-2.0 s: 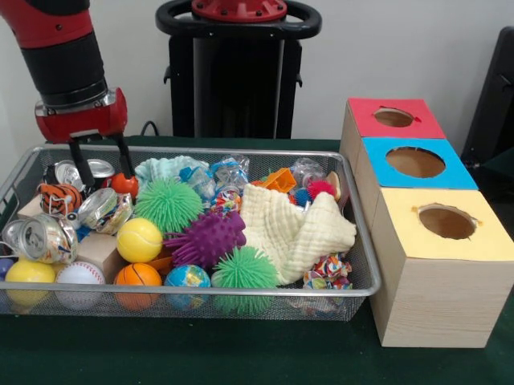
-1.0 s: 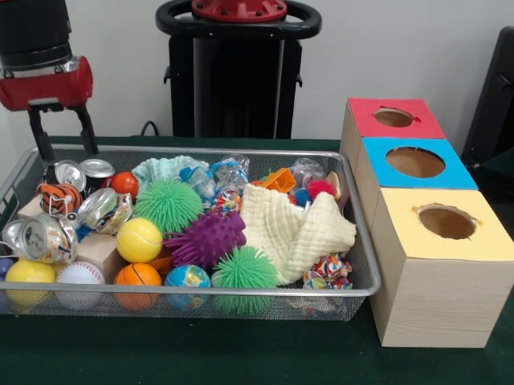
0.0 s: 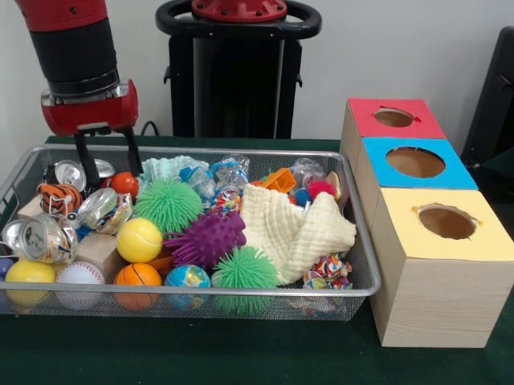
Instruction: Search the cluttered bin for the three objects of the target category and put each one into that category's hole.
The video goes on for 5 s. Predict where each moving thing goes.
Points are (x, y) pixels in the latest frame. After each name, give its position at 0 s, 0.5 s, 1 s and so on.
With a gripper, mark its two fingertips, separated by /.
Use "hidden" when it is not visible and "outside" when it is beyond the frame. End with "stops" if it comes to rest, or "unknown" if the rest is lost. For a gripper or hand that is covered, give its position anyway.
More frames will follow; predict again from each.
gripper: (129, 176)/(97, 181) (111, 151)/(80, 155) (124, 112)/(94, 115) (122, 107)/(93, 110) (76, 123)/(46, 123) (26, 146)/outside (43, 183)/(9, 182) (72, 201)/(39, 201) (66, 212)/(33, 211) (46, 208)/(15, 206) (46, 205)/(16, 203)

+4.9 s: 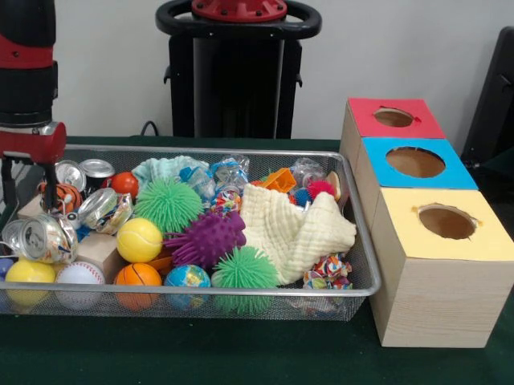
orange striped tiger toy: (60, 198) (66, 194) (71, 191) (73, 190) (72, 189) (68, 186) (63, 168) hidden hidden hidden hidden
crushed black and red soda can: (64, 176) (62, 172) (62, 169) (59, 167) (57, 165) (53, 163) stops
gripper: (43, 206)/(13, 204) (57, 201)/(28, 199) (76, 197)/(47, 194) (83, 190)/(72, 190) (79, 181)/(79, 181) (67, 173)/(67, 173) (58, 142)/(58, 142) (68, 115)/(68, 115) (116, 112)/(116, 112) (166, 139)/(166, 139) (171, 127)/(171, 127)

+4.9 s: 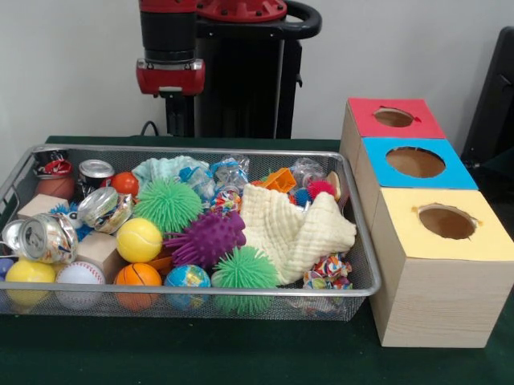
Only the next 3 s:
gripper: (176, 132)/(176, 132) (154, 95)/(154, 95) (139, 82)/(139, 82) (149, 85)/(149, 85) (154, 83)/(154, 83) (186, 83)/(186, 83) (201, 94)/(201, 94)

